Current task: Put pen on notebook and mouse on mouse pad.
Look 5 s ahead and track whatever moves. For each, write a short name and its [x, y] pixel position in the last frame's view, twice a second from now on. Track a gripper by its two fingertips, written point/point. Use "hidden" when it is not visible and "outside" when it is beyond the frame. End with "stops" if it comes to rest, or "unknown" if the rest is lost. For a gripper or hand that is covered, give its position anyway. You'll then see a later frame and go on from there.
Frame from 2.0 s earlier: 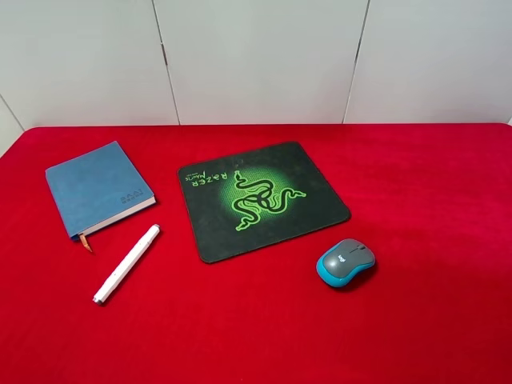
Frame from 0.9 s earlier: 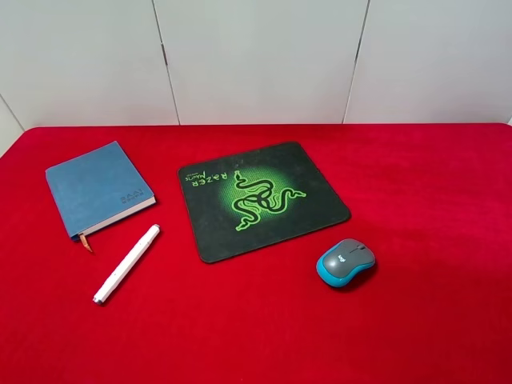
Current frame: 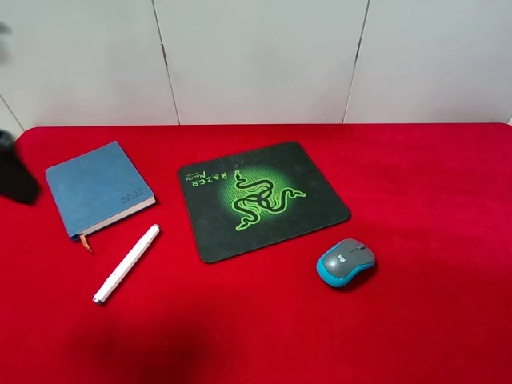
white marker pen: [126, 264] [126, 264] [126, 264] [126, 264] [126, 264] [131, 265] [132, 265] [117, 247] [83, 205] [78, 182] [80, 177]
left gripper: [0, 192]/[34, 202] [50, 223]/[118, 239] [89, 248]/[150, 263] [104, 260]/[160, 278] [113, 262]/[156, 275] [123, 265]/[146, 272] [127, 265]/[138, 269] [112, 247]/[123, 252] [78, 205]/[91, 207] [71, 184]/[85, 185] [73, 180]/[86, 180]

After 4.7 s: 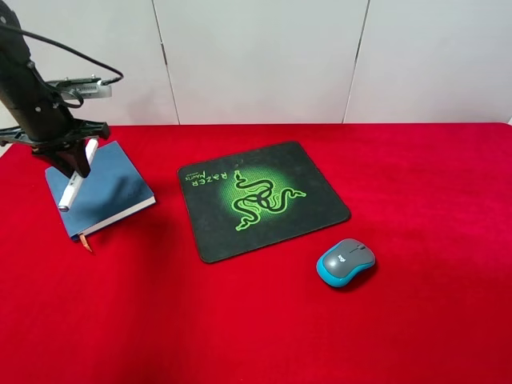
white marker pen: [78, 174] [80, 179] [82, 182] [81, 188] stops
left gripper: [71, 177]/[85, 178] [74, 182]/[86, 182] [75, 185]/[87, 184] [58, 184]/[105, 179] [29, 162]/[93, 156] outside outside outside outside outside outside

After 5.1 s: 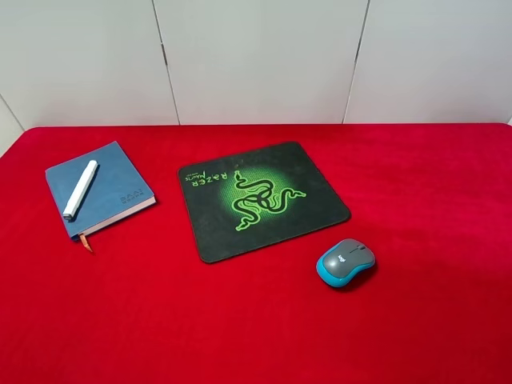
right gripper: outside outside outside outside outside [430, 161]/[493, 188] [357, 199]/[427, 230] [318, 224]/[387, 258] [312, 238]/[370, 274] [310, 241]/[363, 279] [316, 245]/[354, 272]

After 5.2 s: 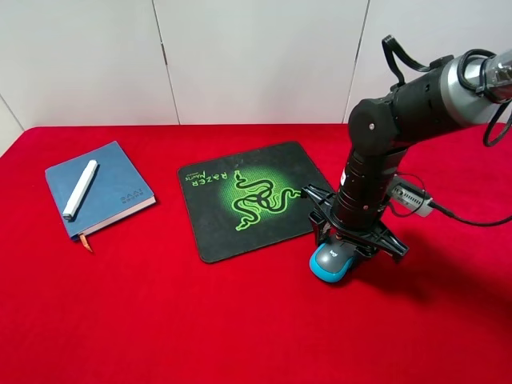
grey and blue computer mouse: [335, 257] [339, 229] [320, 197] [295, 185] [286, 190] [278, 195] stops
right gripper: [318, 247]/[351, 269] [315, 222]/[356, 242] [297, 192]/[341, 203] [272, 182]/[313, 187] [262, 184]/[307, 186] [251, 186]/[302, 186] [271, 171]/[329, 167] [308, 147]/[374, 138] [333, 131]/[404, 119] outside outside

